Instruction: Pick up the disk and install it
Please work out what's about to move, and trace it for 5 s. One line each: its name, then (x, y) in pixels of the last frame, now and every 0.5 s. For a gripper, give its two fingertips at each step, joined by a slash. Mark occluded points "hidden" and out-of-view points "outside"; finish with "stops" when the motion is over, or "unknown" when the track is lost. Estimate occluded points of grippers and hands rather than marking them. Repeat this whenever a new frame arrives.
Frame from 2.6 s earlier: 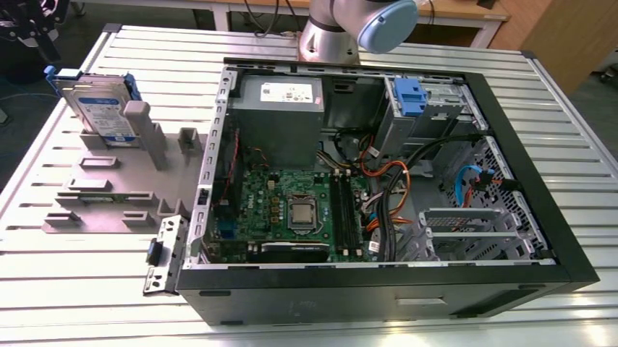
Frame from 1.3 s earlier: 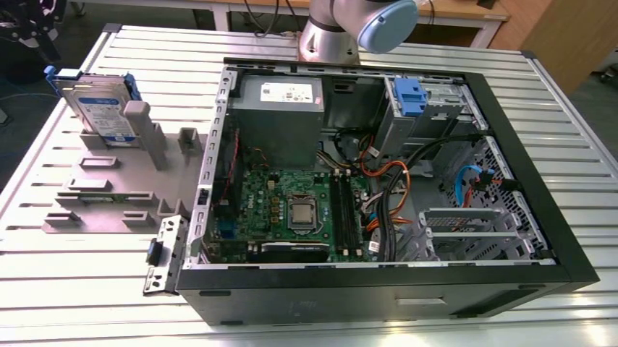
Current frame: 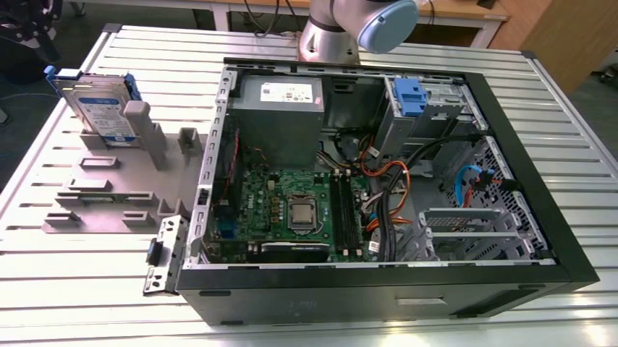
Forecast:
gripper: (55, 60)/(55, 60) (55, 60)/(55, 61) (55, 60)/(55, 61) (55, 60)/(55, 61) (55, 61)/(55, 61) (55, 61)/(54, 61) (54, 61)/(54, 61) (57, 58)/(57, 58) (58, 62)/(58, 62) (71, 60)/(56, 77) (71, 63)/(57, 79)

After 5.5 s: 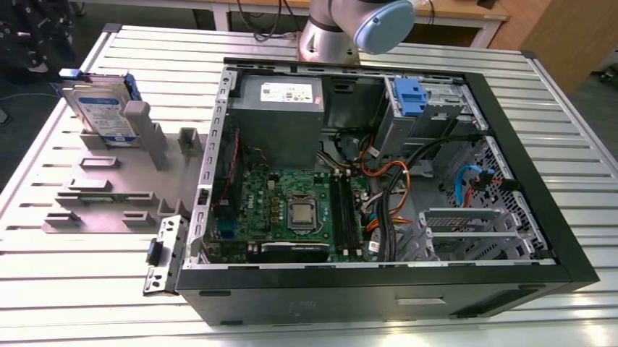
gripper: (75, 64)/(59, 83) (77, 65)/(63, 84) (79, 68)/(66, 88) (81, 73)/(68, 93) (83, 77)/(70, 97) (85, 82)/(73, 101) (85, 85)/(75, 101) stops

